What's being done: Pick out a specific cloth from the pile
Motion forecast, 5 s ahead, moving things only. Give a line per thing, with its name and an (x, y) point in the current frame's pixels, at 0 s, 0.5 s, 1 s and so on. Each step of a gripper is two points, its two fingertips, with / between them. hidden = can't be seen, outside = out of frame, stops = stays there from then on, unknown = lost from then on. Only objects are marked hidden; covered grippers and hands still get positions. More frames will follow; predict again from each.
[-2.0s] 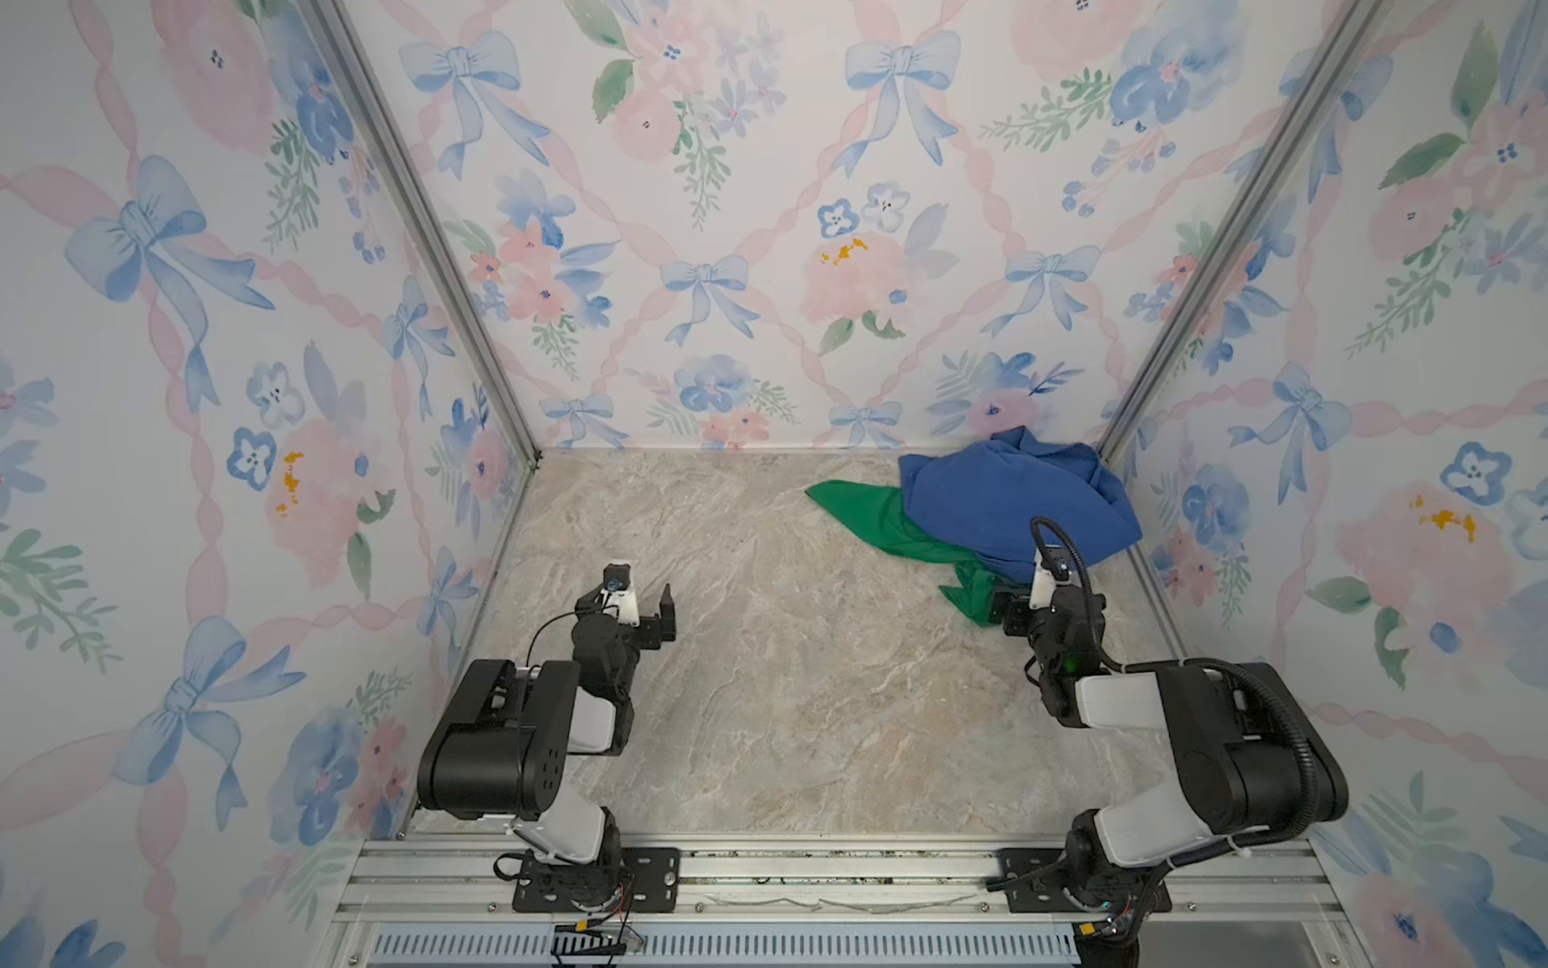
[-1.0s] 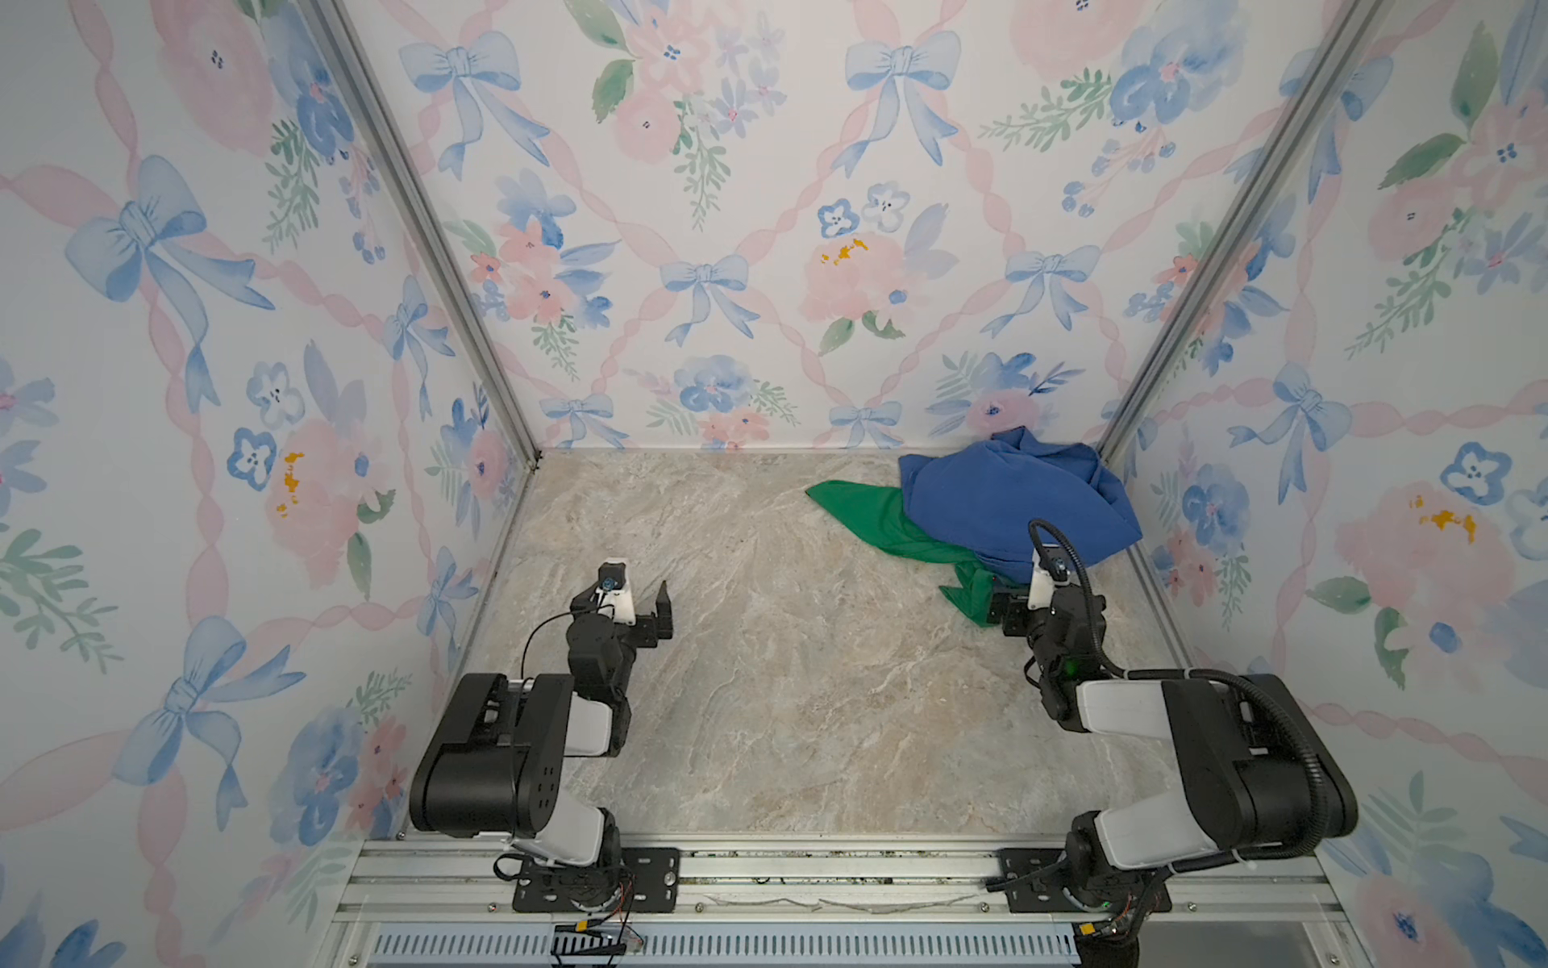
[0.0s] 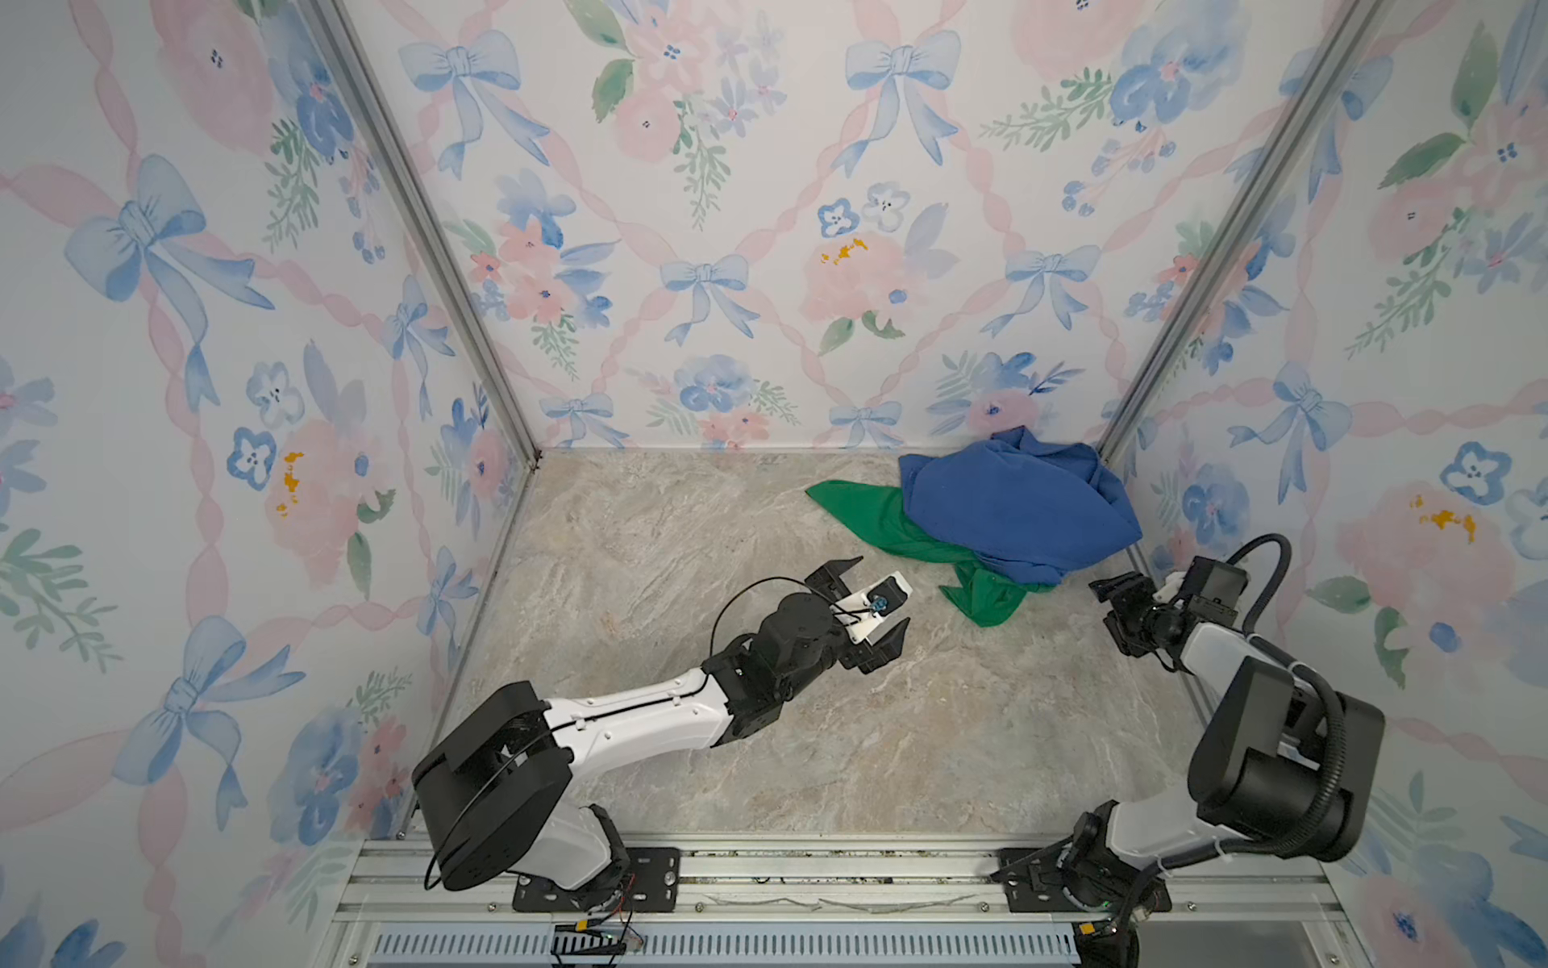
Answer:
light blue shirt: hidden hidden hidden hidden (1050, 537) (1095, 465) (1003, 399) (850, 466) (783, 569) (765, 581) (764, 581)
dark blue cloth: (1021, 501) (1020, 500) (1018, 499) (1016, 499) (1009, 487) (1005, 473) (1022, 489) (1035, 486) stops
green cloth: (934, 542) (934, 542) (934, 540) (931, 537) (938, 537) (1000, 528) (988, 546) stops
robot's left gripper: (861, 560)/(904, 618) (867, 572)/(908, 630) (861, 568)/(903, 625) (851, 570)/(894, 626) (841, 577)/(884, 632) (841, 577)/(885, 632) (788, 553)/(846, 594) (620, 565)/(692, 561) (627, 560)/(687, 554) (601, 582)/(652, 558) (615, 601)/(641, 582)
robot's right gripper: (1091, 584)/(1105, 618) (1059, 583)/(1064, 604) (1055, 560)/(1058, 577) (1050, 564)/(1051, 566) (1058, 537)/(1058, 539) (1175, 283)/(1175, 285) (1005, 218)/(1005, 219) (696, 367)/(697, 368) (725, 476)/(742, 505) (797, 536)/(829, 546) (797, 588)/(833, 593)

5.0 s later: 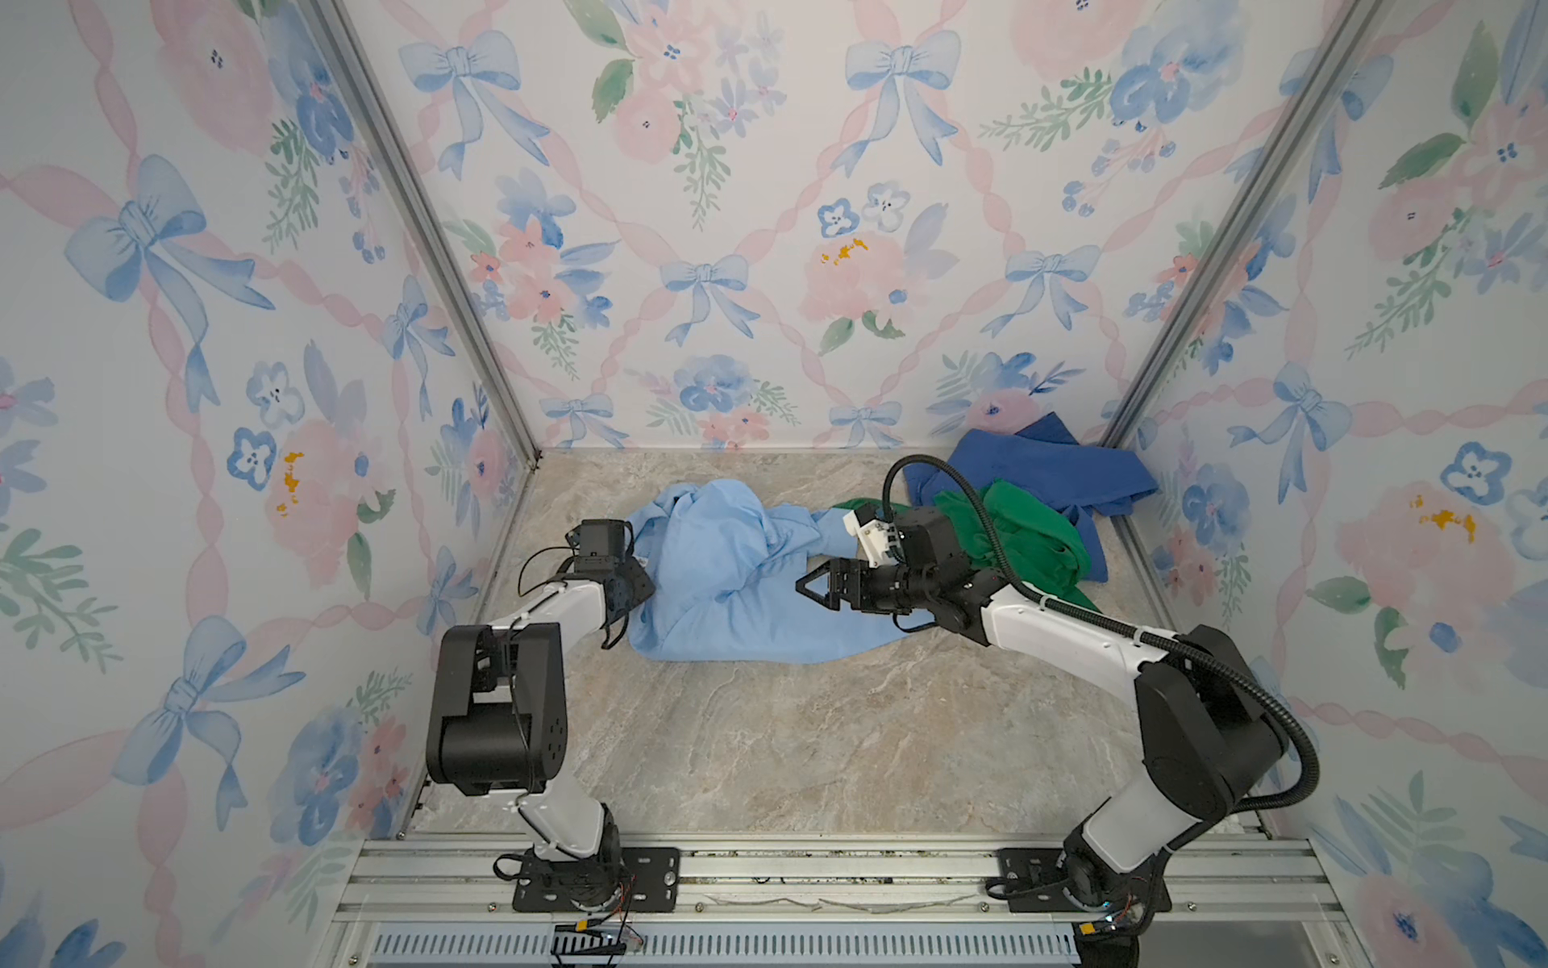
light blue shirt: (764, 581) (742, 548) (713, 453) (751, 416) (708, 464) (658, 507) (639, 527) (704, 529) (697, 553) (684, 562) (683, 564)
robot's left gripper: (618, 600)/(639, 585) (615, 469)/(617, 468) (653, 228)/(655, 228) (775, 164)/(778, 165) (617, 226)/(619, 226) (500, 299)/(503, 298) (625, 320)/(627, 320) (759, 394)/(760, 394) (639, 490)/(640, 489) (587, 564)/(589, 563) (581, 550)/(617, 534)
robot's right gripper: (797, 587)/(832, 591) (818, 554)/(854, 560) (854, 542)/(889, 552) (857, 541)/(891, 550) (853, 544)/(888, 554) (838, 556)/(873, 565) (838, 558)/(874, 567) (836, 561)/(872, 570) (815, 571)/(852, 580) (790, 568)/(827, 576) (793, 575)/(830, 584)

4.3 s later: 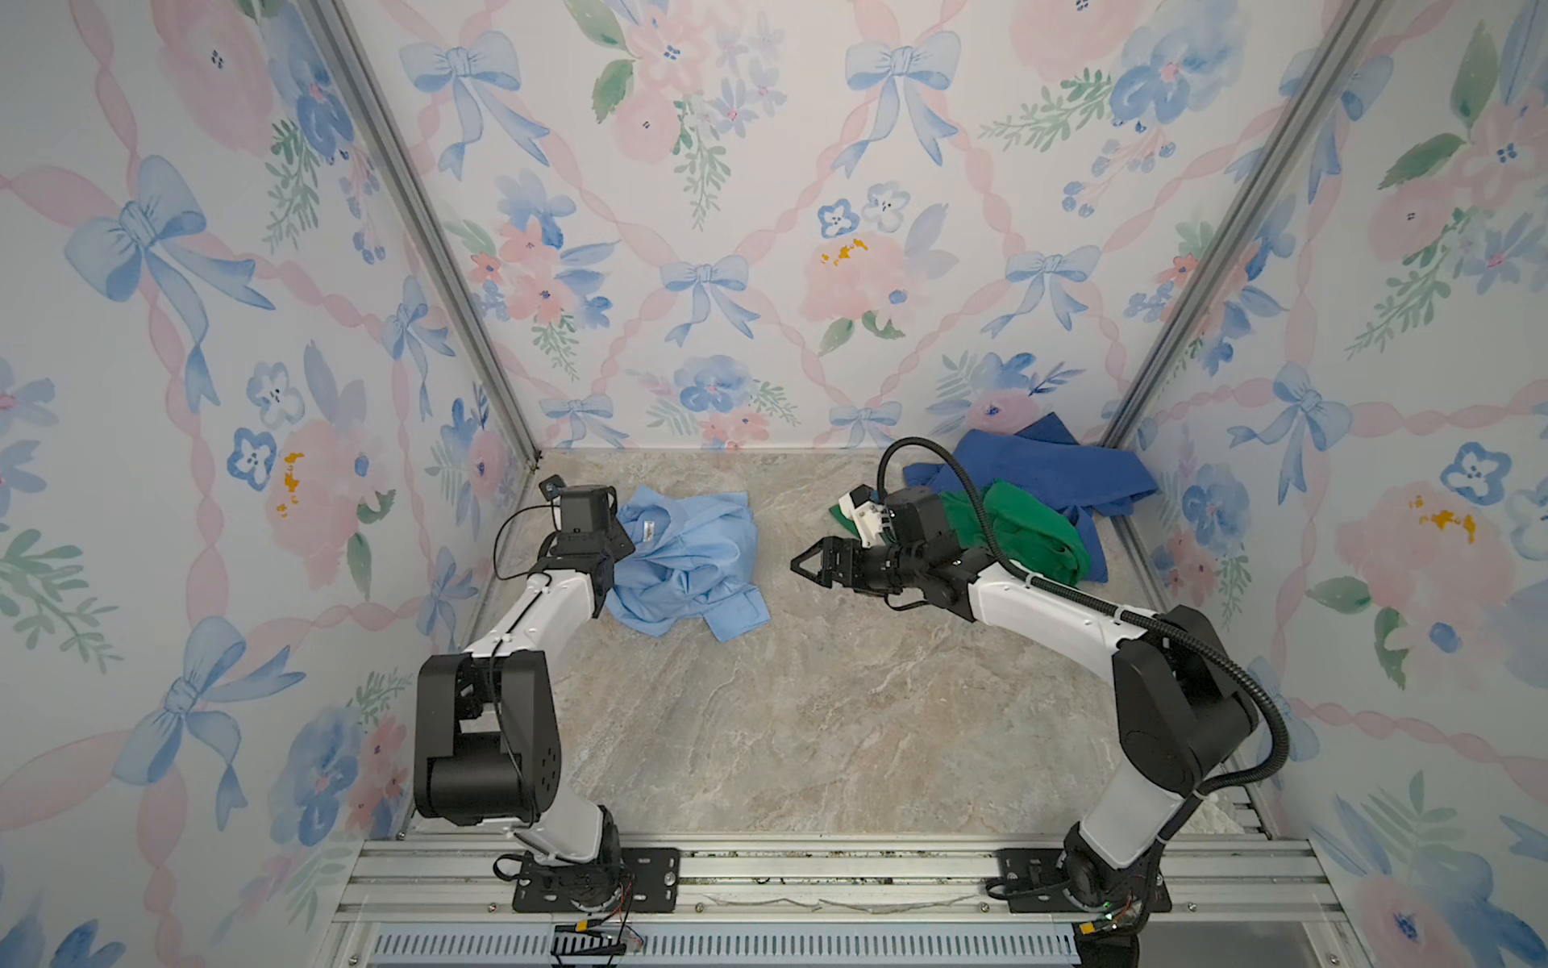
light blue shirt: (685, 561) (684, 563) (683, 565) (682, 566) (685, 561) (683, 553) (661, 550) (626, 536) (615, 521) stops
robot's left gripper: (593, 538)/(595, 537) (587, 565)/(609, 552) (621, 516)/(682, 523) (661, 521)/(709, 545) (671, 540)/(712, 567) (689, 547)/(704, 555) (674, 542)/(676, 543) (617, 511)/(620, 511) (614, 506)/(617, 505) (622, 505)/(634, 503) (608, 497)/(638, 490)

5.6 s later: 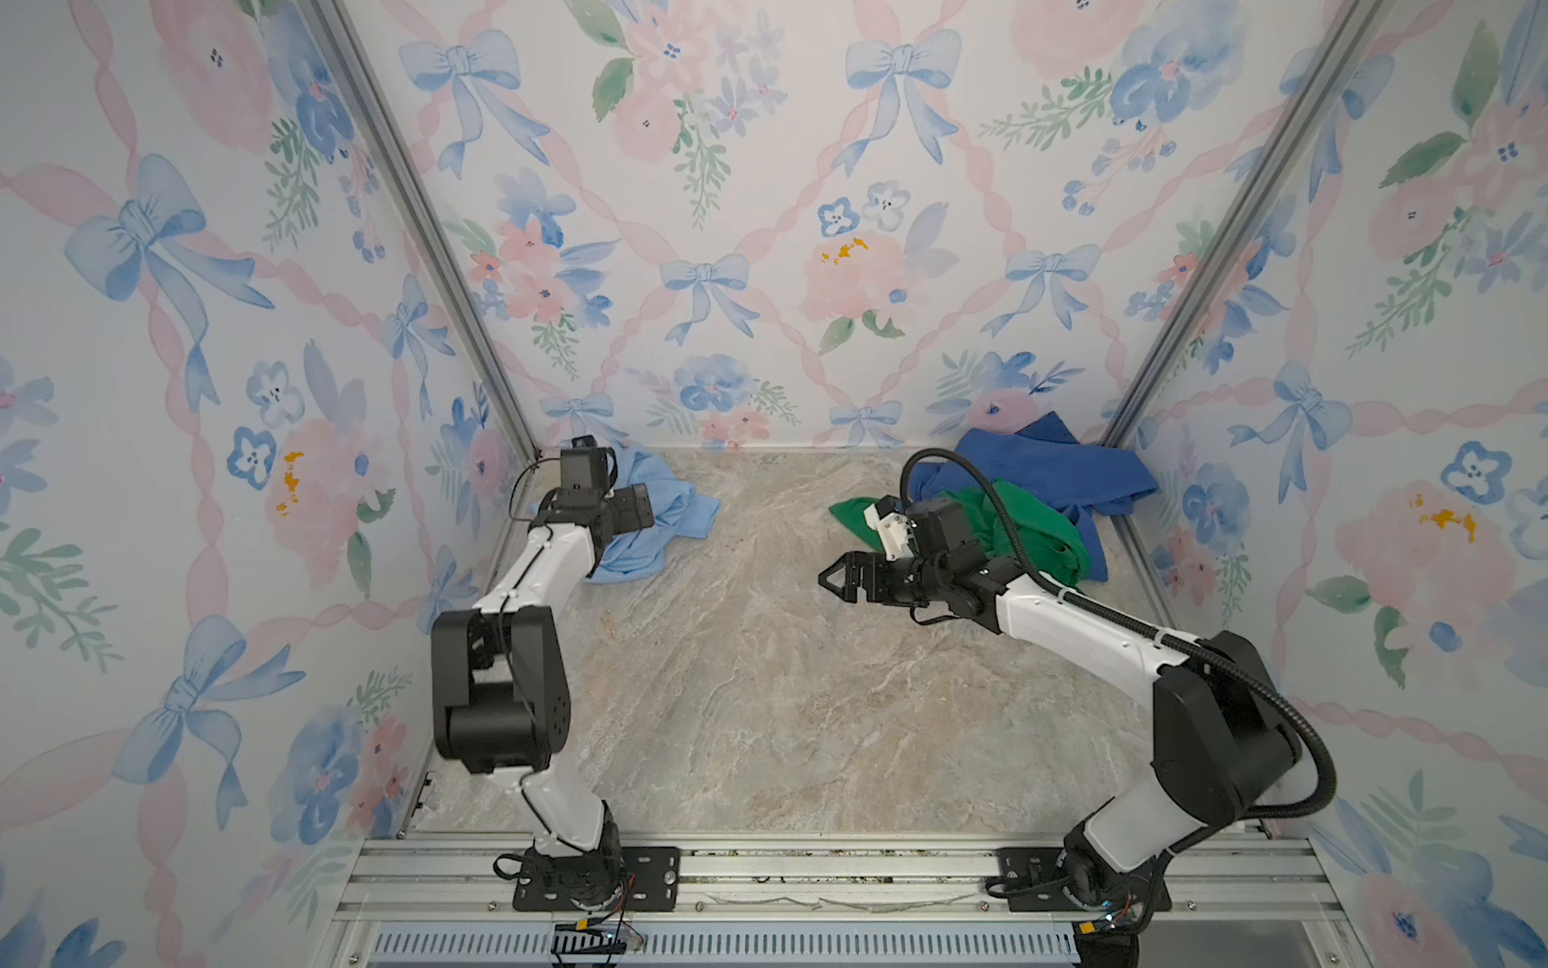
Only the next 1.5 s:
robot's left gripper: (583, 516)/(640, 504) (575, 587)/(637, 577) (586, 601)/(647, 594) (588, 592)/(649, 585)
robot's right gripper: (822, 578)/(864, 583) (941, 573)/(999, 567) (1012, 585)/(1075, 592) (994, 573)/(1051, 574)

